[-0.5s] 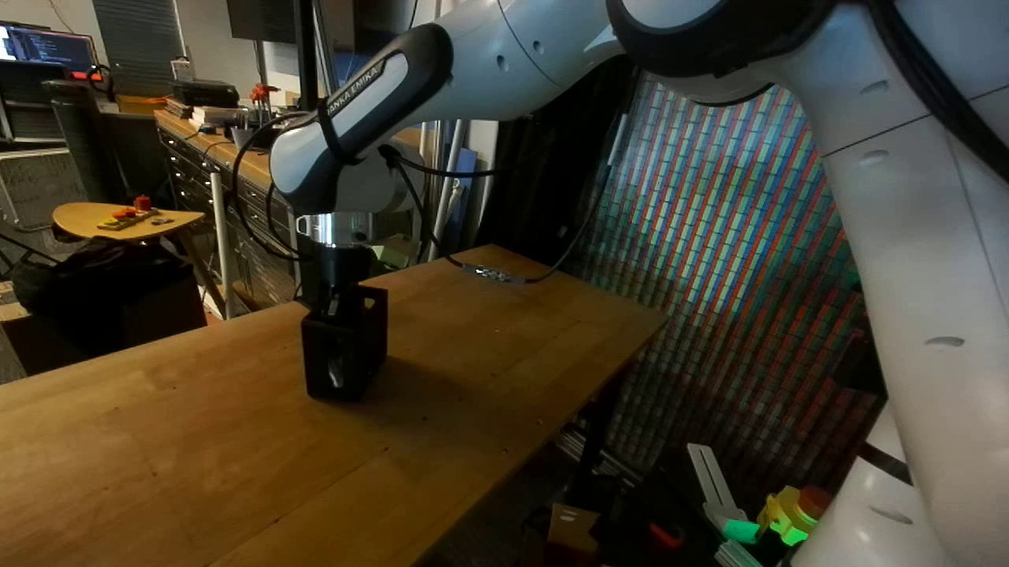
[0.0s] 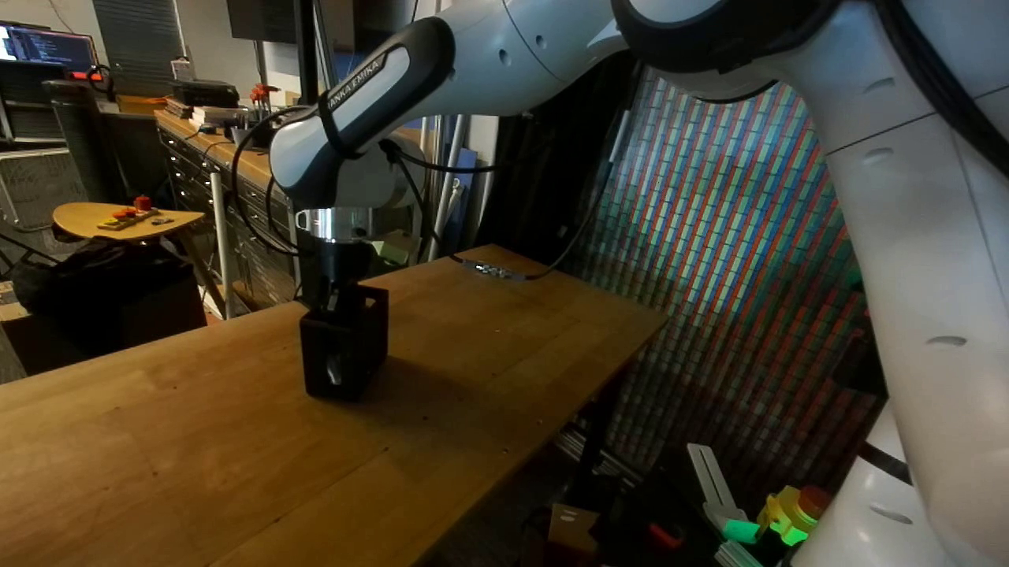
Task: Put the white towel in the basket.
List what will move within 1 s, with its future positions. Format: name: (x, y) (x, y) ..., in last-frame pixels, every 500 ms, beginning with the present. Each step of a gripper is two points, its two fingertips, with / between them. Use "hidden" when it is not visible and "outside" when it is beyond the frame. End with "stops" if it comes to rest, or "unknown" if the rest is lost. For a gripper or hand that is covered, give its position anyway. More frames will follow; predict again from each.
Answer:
gripper: (347, 351)/(346, 351) (347, 319)/(347, 319) (365, 278)/(365, 278)

